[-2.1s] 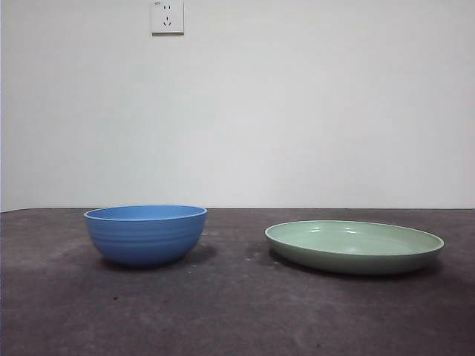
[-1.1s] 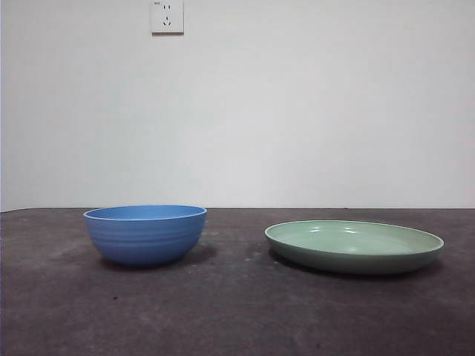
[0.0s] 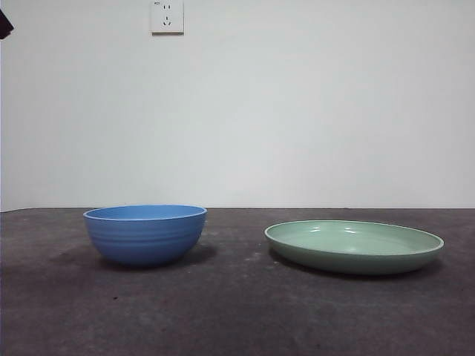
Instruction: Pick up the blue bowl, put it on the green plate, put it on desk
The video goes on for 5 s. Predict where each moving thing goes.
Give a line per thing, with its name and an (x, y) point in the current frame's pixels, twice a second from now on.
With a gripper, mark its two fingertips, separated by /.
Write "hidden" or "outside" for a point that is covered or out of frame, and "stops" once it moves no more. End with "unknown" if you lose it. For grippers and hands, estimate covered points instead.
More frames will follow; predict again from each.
blue bowl: (145, 235) (145, 235) (145, 235) (145, 235) (145, 235) (145, 235) (145, 235) (145, 234) (146, 232) (188, 187) (249, 124)
left gripper: (6, 36)/(12, 29) (6, 39)/(14, 28) (0, 46)/(26, 2) (2, 65)/(39, 20) (20, 108)/(70, 71) (55, 157)/(107, 140) (72, 210)/(121, 200) (87, 229)/(114, 225) (100, 226)/(107, 225) (140, 184)/(147, 182) (199, 126)/(205, 123)

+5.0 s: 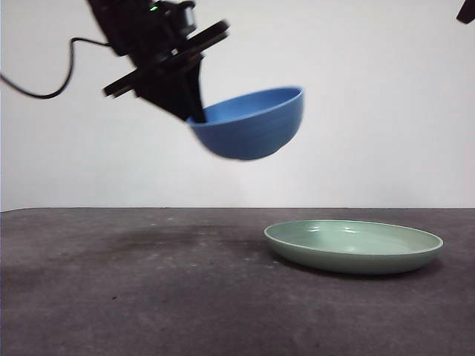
blue bowl: (247, 123) (304, 146) (336, 193) (338, 216) (348, 227) stops
left gripper: (197, 125)/(203, 122) (253, 150)/(259, 147) (285, 192)/(290, 189) (286, 213)/(292, 212) (288, 224)/(301, 214) (277, 190)/(309, 182) (198, 1)/(227, 0) (135, 15)/(159, 0) (106, 43)/(128, 4) (100, 55)/(121, 7) (100, 55)/(121, 7)

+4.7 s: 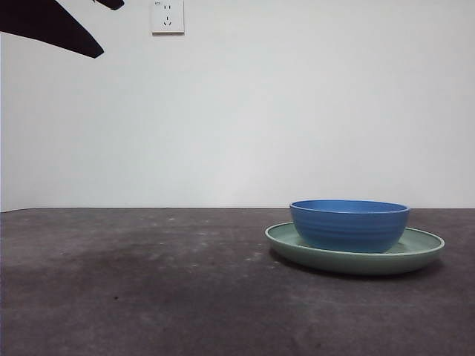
blue bowl: (350, 227) (350, 227) (350, 227) (349, 226) (332, 175) (261, 148) (227, 216) (230, 226) stops
green plate: (354, 247) (354, 247) (354, 247) (355, 247) (336, 195) (262, 170) (230, 237) (232, 247) stops
right gripper: outside outside (415, 237)/(443, 247) (420, 241)/(431, 244) (403, 189)/(410, 191) (331, 167)/(337, 169) (299, 226)/(307, 227) (291, 225)/(322, 241) (328, 104)/(364, 131) (366, 10)/(407, 44) (395, 0)/(439, 22)

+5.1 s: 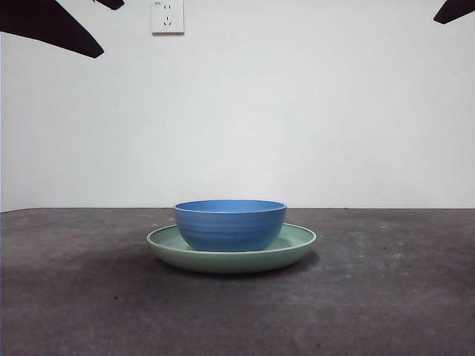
left gripper: (100, 55)/(121, 7) (100, 55)/(121, 7) (104, 43)/(114, 20) (105, 39)/(113, 24) (105, 36)/(111, 28) outside outside outside outside outside outside
right gripper: (394, 0)/(438, 21) (394, 0)/(437, 20) (412, 0)/(433, 2) outside outside outside outside outside outside outside outside

